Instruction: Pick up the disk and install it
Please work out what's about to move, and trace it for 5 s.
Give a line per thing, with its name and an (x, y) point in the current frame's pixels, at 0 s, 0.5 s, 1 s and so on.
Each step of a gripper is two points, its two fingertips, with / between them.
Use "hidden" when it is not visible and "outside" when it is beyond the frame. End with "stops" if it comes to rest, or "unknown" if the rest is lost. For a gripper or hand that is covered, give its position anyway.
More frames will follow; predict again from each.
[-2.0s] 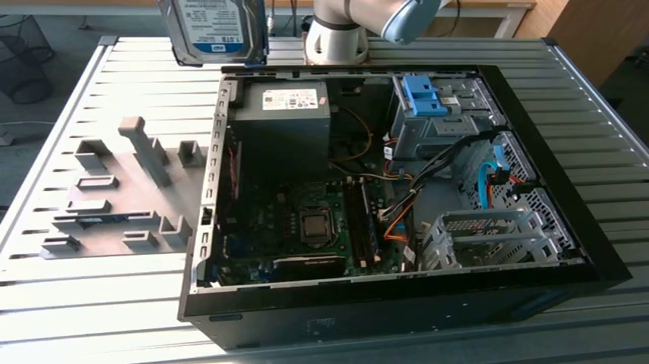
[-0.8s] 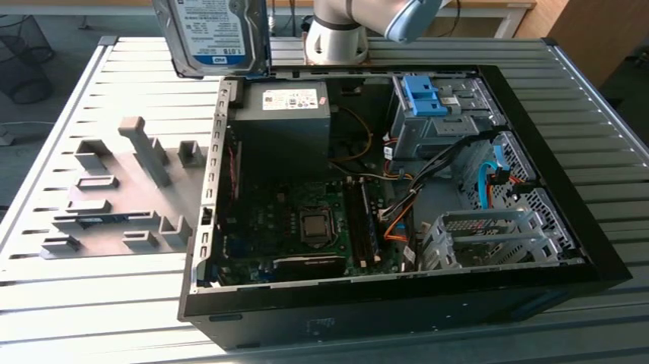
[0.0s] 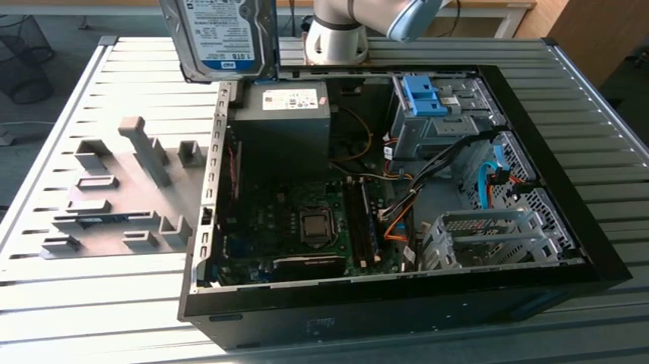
hard disk in blue caddy: (217, 19) (220, 22) (223, 26) (226, 29) (239, 30) (254, 30) (273, 31) (295, 31) (314, 31) (328, 32) (338, 32)
gripper: outside outside outside outside/(190, 2) outside/(197, 3) outside/(215, 3) outside/(241, 4) outside/(263, 4) outside/(281, 4) outside/(298, 4) outside/(310, 5)

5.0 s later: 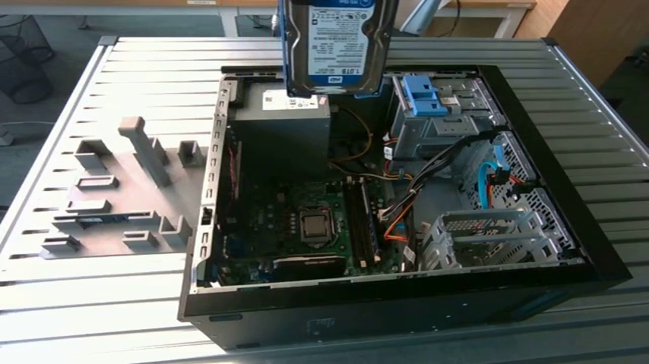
hard disk in blue caddy: (338, 32) (340, 36) (342, 38) (343, 40) (343, 43) (344, 45) (345, 47) (346, 50) (347, 54) stops
gripper: outside/(310, 5) outside/(312, 10) outside/(314, 11) outside/(315, 11) outside/(315, 12) (314, 0)/(315, 16) (315, 8)/(317, 24) (316, 12)/(317, 28) (316, 16)/(318, 33) stops

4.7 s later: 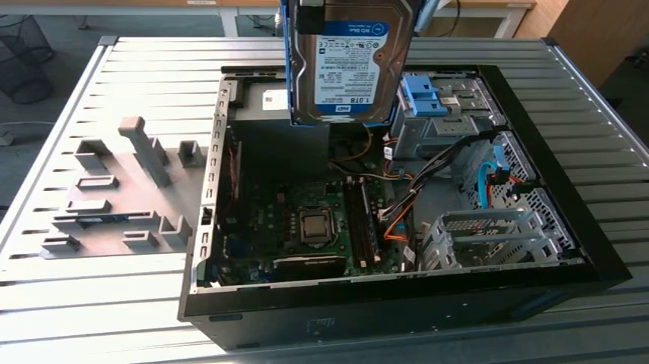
hard disk in blue caddy: (348, 58) (348, 58) (349, 61) (352, 68) (359, 70) (362, 70) (365, 71) (368, 72) (376, 75) (384, 78) (389, 85)
gripper: (317, 17)/(318, 34) (317, 17)/(318, 34) (317, 19)/(318, 36) (318, 28)/(320, 46) (327, 30)/(329, 48) (329, 30)/(331, 48) (329, 31)/(332, 49) (332, 32)/(334, 50) (340, 34)/(344, 52) (352, 37)/(355, 55) (353, 44)/(357, 63)

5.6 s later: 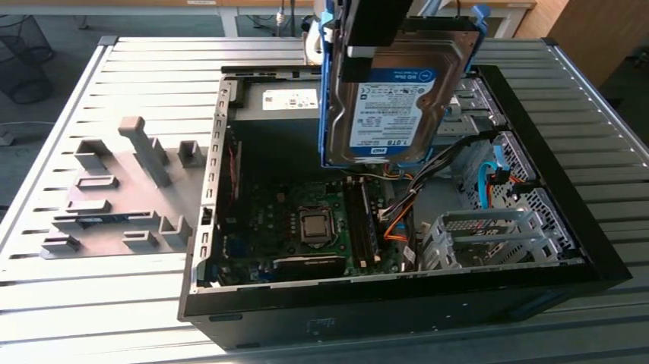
hard disk in blue caddy: (393, 98) (409, 99) (419, 100) (421, 101) (423, 101) (425, 101) (428, 108) (435, 111) (444, 112) (449, 116) (459, 128)
gripper: (356, 58)/(361, 78) (367, 60)/(372, 81) (384, 61)/(390, 82) (386, 61)/(392, 82) (386, 61)/(392, 82) (387, 62)/(392, 82) (388, 66)/(394, 87) (390, 71)/(396, 92) (402, 71)/(409, 93) (409, 74)/(417, 96) (414, 88)/(423, 112)

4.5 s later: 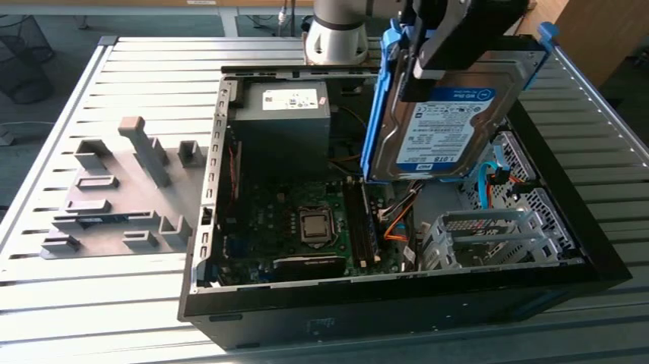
hard disk in blue caddy: (449, 116) (459, 128) (468, 137) (477, 145) (479, 146) (481, 147) (484, 149) (492, 149) (499, 150) (506, 150) (514, 151)
gripper: (409, 74)/(417, 96) (414, 88)/(423, 112) (430, 96)/(438, 120) (436, 104)/(446, 127) (441, 109)/(451, 132) (441, 109)/(451, 132) (442, 110)/(452, 133) (444, 112)/(454, 136) (454, 112)/(464, 136) (466, 112)/(477, 136) (476, 112)/(488, 136)

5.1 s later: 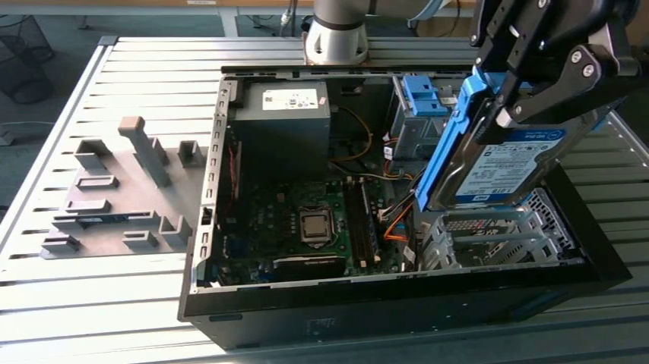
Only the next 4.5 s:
hard disk in blue caddy: (515, 151) (515, 151) (518, 153) (528, 159) (538, 166) (542, 170) (543, 174) (542, 178) (541, 181) (540, 185)
gripper: (477, 112)/(489, 136) (477, 112)/(489, 136) (478, 113)/(490, 136) (488, 119)/(500, 143) (501, 126)/(514, 150) (506, 132)/(519, 155) (509, 136)/(522, 159) (509, 140)/(522, 164) (507, 146)/(520, 169) (508, 148)/(521, 172)

